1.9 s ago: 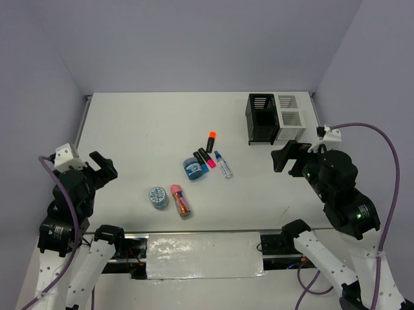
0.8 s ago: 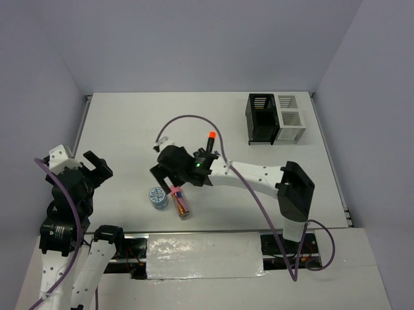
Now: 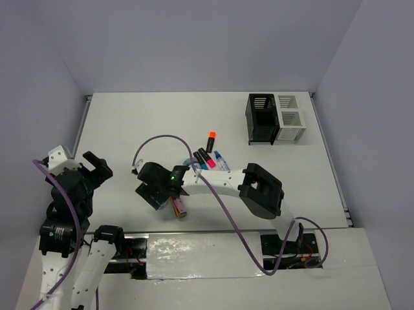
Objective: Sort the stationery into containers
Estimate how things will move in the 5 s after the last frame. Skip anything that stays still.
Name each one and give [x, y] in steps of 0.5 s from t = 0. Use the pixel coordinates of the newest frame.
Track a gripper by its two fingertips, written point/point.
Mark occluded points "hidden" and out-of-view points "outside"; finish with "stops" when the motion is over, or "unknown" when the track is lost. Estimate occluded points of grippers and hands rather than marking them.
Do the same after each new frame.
blue round jar: [158, 198] [166, 163] [229, 122] [262, 110] [266, 115] [265, 117] [265, 121] [264, 125] [264, 125] hidden [264, 125]
robot's left gripper: [79, 172]/[103, 159] [80, 172]/[103, 159] [81, 171]/[104, 159] [84, 169]/[107, 157] [84, 169]/[107, 157] [84, 169]/[108, 157] [85, 169]/[109, 157] [84, 168]/[108, 157] [109, 161]/[131, 151] [181, 167]/[202, 161] [183, 174]/[202, 167]
robot's right gripper: [153, 204]/[164, 191] [163, 164]/[177, 153] [251, 97]/[267, 99] [255, 107]/[271, 108] [260, 111]/[276, 113] [260, 112]/[276, 115] [259, 114]/[278, 117] [245, 110]/[267, 112] [205, 153]/[227, 148] [253, 131]/[276, 136] [244, 141]/[267, 142]

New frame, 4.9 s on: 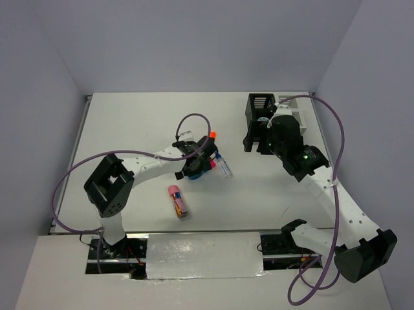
blue round jar: [193, 169] [193, 169] hidden [190, 153] [200, 157] [206, 161] [230, 135] [256, 115] [268, 115] stops
robot's left gripper: [183, 175]/[203, 168] [185, 174]/[201, 169] [183, 168]/[197, 163] [184, 153]/[199, 153] [198, 160]/[208, 170] [201, 160]/[211, 171] [191, 145]/[210, 155] [145, 156]/[170, 160] [142, 165]/[166, 171] stops
robot's right gripper: [245, 141]/[267, 142] [243, 143]/[265, 143] [242, 142]/[264, 142] [225, 138]/[242, 134] [206, 148]/[216, 140] [204, 157]/[211, 149] [211, 143]/[220, 140] [263, 104]/[277, 110] [268, 105]/[281, 111] [262, 109]/[276, 112] [254, 109]/[274, 112]

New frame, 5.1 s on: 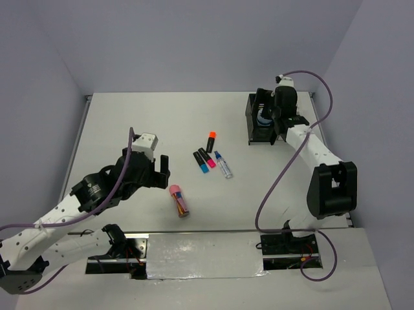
pink-capped pencil tube: [179, 201] [179, 201] [179, 201] [182, 204] [196, 193] [199, 185] [205, 169] [251, 101] [265, 91] [263, 96] [261, 104]
robot's left gripper: [145, 167]/[169, 172] [144, 178]/[167, 173] [163, 202]/[184, 195] [177, 208]/[186, 205] [195, 198]/[206, 201] [197, 188]/[207, 195] [188, 178]/[207, 188] [151, 172]/[175, 174] [153, 181]/[175, 187] [157, 181]/[179, 187] [172, 178]/[195, 181]
robot's right gripper: [253, 106]/[273, 109] [213, 142]/[235, 140] [219, 150]/[242, 148] [220, 153]/[242, 151] [210, 161]/[226, 160] [194, 170]/[207, 166] [195, 167]/[202, 164] [257, 83]/[268, 86] [267, 77]/[277, 80] [262, 80]/[276, 83] [262, 84]/[282, 89]

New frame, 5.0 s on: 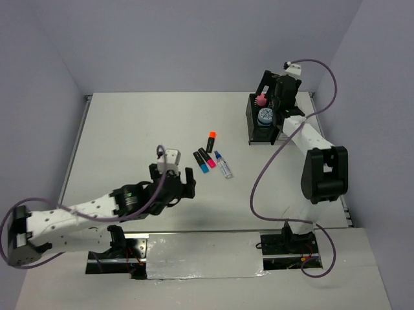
clear bottle with blue cap: [223, 165] [223, 165] hidden hidden [238, 154] [239, 155] [240, 148] [262, 129] [281, 97] hidden [285, 103]
robot's left gripper: [172, 178]/[195, 181] [225, 163]/[246, 159] [217, 172]/[235, 166] [228, 172]/[235, 170] [234, 168]/[240, 170] [235, 164]/[241, 167] [237, 159]/[243, 162] [211, 149]/[232, 151] [150, 170]/[174, 171] [144, 177]/[168, 180] [155, 178]/[178, 182]
robot's right gripper: [262, 84]/[283, 89] [272, 97]/[292, 105] [266, 111]/[287, 118] [266, 112]/[286, 118] [245, 122]/[263, 126] [229, 140]/[247, 142] [232, 142]/[242, 143] [254, 123]/[260, 125] [284, 82]/[291, 85] [292, 84]/[299, 87] [291, 87]/[301, 90]

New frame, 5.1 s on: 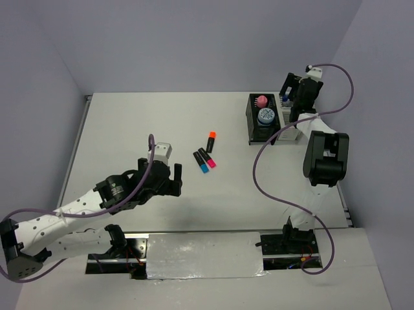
blue-capped black highlighter: [201, 162] [201, 162] [201, 162] [200, 162] [199, 162] hidden [195, 158] [207, 148] [251, 124] [291, 102] [298, 108]
robot's left gripper: [158, 178]/[181, 182] [170, 173]/[192, 171] [191, 165]/[209, 162] [193, 167]/[208, 163] [195, 167]/[202, 166] [182, 179]/[189, 179] [190, 162]/[197, 164] [195, 163]/[201, 165] [181, 149]/[203, 151] [169, 164]/[191, 167] [164, 162]/[187, 163]
robot's right gripper: [286, 85]/[305, 91] [289, 72]/[308, 82] [259, 115]/[279, 121] [257, 123]/[277, 128] [255, 124]/[274, 128] [241, 130]/[258, 134] [197, 151]/[211, 151] [192, 154]/[194, 154] [241, 121]/[243, 121] [302, 90]/[305, 91] [302, 101]/[305, 102]

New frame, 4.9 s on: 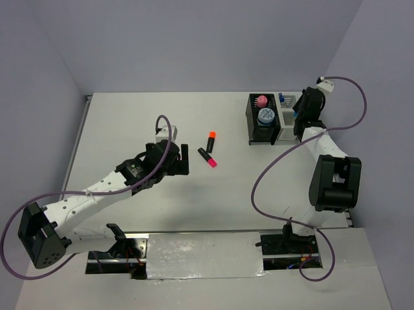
pink-capped black highlighter: [207, 158] [207, 158] [207, 158] [206, 158] [196, 168] [198, 169] [212, 157] [265, 114] [288, 108] hidden hidden
robot's left gripper: [164, 162]/[187, 163] [168, 159]/[190, 159] [196, 158]/[215, 152] [202, 166]/[212, 161] [186, 180]/[192, 178] [196, 177]/[201, 178] [193, 172]/[211, 176] [182, 177]/[203, 180] [184, 181]/[203, 186] [184, 181]/[203, 187] [203, 145]/[222, 149]
robot's right gripper: [302, 101]/[305, 102] [293, 104]/[307, 112] [270, 104]/[286, 114] [258, 125]/[274, 133] [244, 131]/[259, 136] [202, 156]/[214, 158] [196, 159]/[198, 159] [277, 91]/[280, 92] [294, 102]/[297, 104] [293, 101]/[308, 108] [278, 99]/[294, 108]

